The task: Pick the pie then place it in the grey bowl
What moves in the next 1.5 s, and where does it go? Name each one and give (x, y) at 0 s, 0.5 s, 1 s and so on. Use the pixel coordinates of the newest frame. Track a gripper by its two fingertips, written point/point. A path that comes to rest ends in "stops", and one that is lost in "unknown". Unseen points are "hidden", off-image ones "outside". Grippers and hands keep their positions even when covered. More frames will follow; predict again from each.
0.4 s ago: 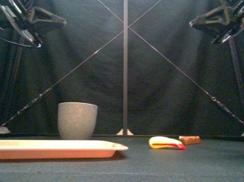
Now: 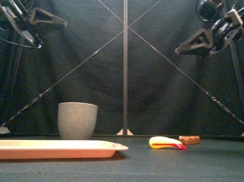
left gripper: (66, 24)/(66, 25) (68, 26)/(67, 29) (68, 27)/(68, 30) (69, 29)/(68, 31)
right gripper: (176, 51)/(177, 52) (167, 51)/(165, 64) (187, 82)/(175, 89) (206, 114)/(185, 114)

